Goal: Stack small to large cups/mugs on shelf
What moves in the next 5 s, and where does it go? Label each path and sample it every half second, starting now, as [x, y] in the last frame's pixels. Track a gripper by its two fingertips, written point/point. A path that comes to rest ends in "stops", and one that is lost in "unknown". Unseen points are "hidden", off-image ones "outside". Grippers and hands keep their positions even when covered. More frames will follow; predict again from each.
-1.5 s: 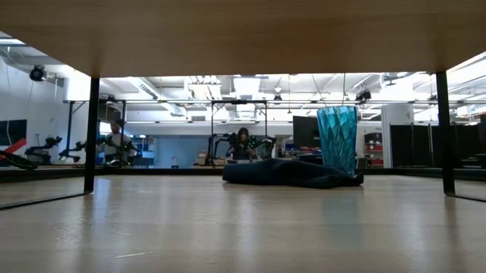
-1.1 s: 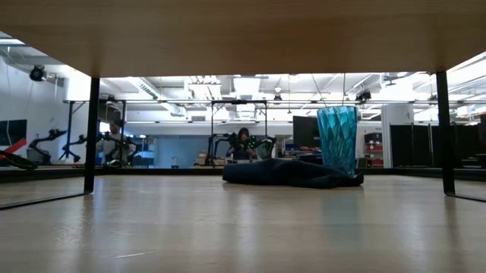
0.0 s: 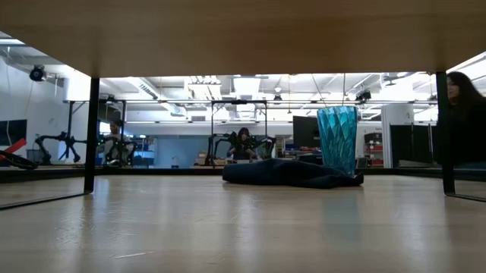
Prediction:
right gripper: outside outside outside outside outside outside outside [346, 108]/[358, 108] [349, 115]/[359, 116] [352, 117]/[357, 117] outside

